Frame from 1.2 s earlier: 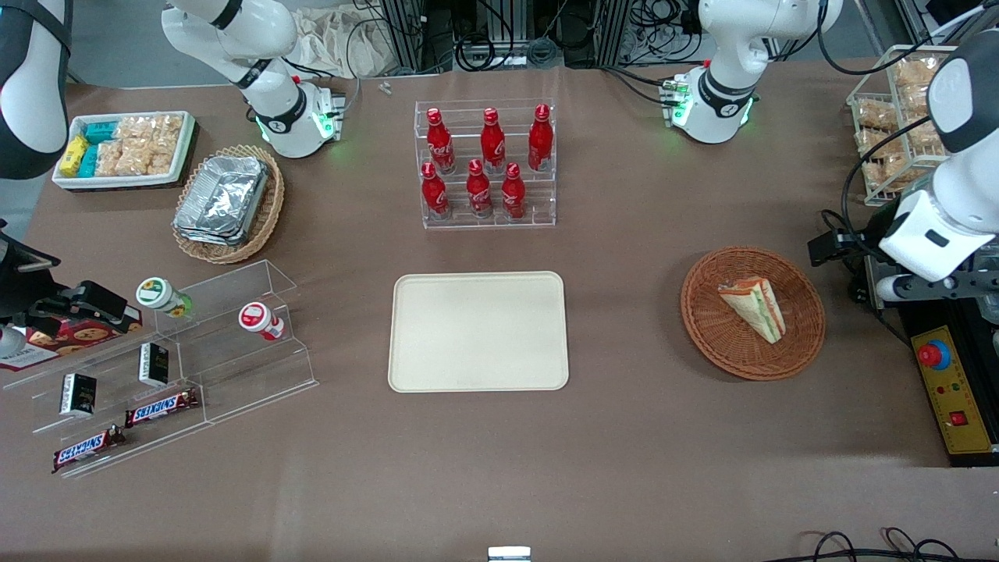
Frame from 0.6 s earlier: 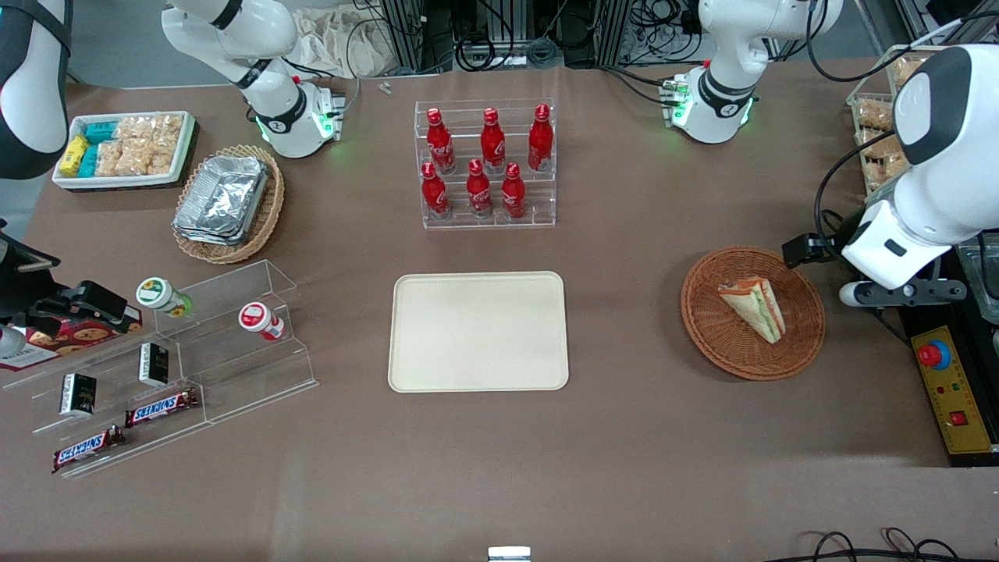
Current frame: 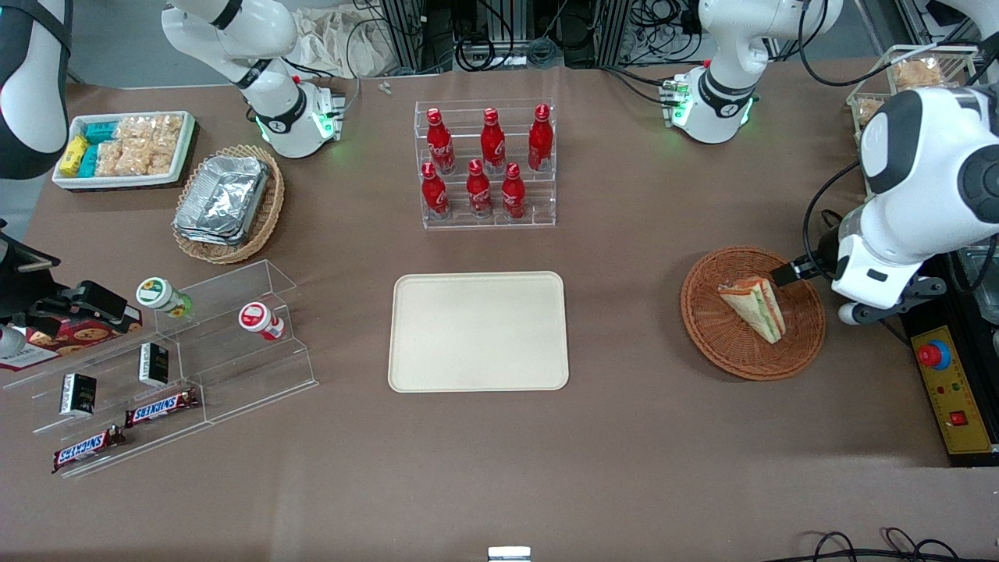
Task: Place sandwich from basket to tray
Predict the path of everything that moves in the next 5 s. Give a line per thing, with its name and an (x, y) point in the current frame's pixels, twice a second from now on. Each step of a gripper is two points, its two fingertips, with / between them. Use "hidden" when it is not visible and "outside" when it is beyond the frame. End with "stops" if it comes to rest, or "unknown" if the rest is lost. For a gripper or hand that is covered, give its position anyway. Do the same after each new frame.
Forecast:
wrapped triangular sandwich: (755, 306) (755, 306) (755, 306) (755, 306) (755, 306) (755, 306) (768, 296) (786, 283) (819, 255) hidden hidden
gripper: (780, 281)/(829, 262) (771, 295)/(808, 270) (756, 293)/(788, 266) (754, 299)/(785, 271) (757, 306)/(786, 277) (753, 312)/(778, 285) (753, 307)/(763, 296) (767, 302)/(774, 295) (817, 251)/(827, 245) (747, 234)/(756, 232) (605, 285)/(614, 284)

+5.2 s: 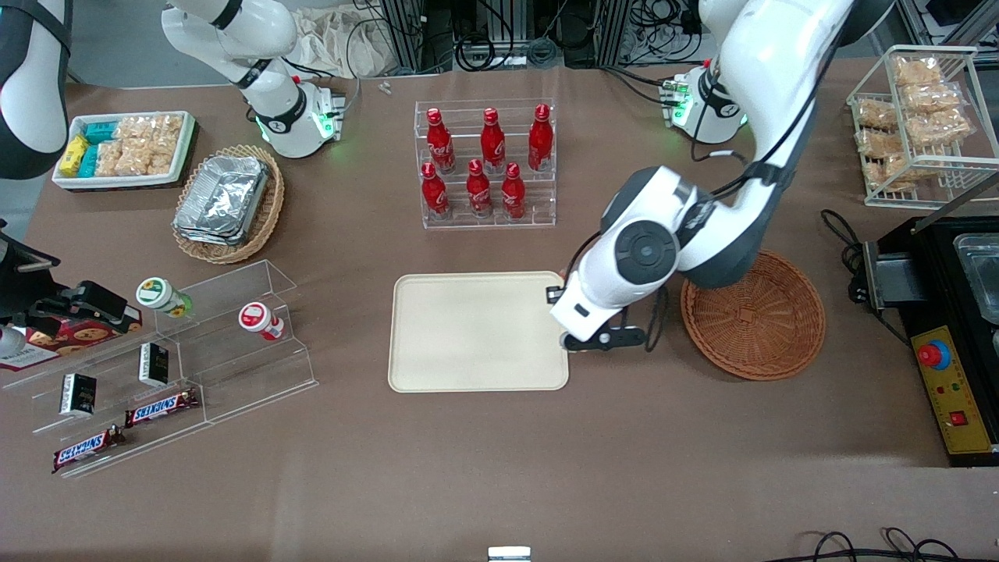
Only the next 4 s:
gripper: (568, 303)/(576, 303) (547, 307)/(554, 307) (534, 318)/(540, 317) (526, 322)/(549, 321) (544, 324)/(591, 317) (654, 292)/(709, 284) (741, 276)/(796, 272) (836, 237)/(895, 244) unknown

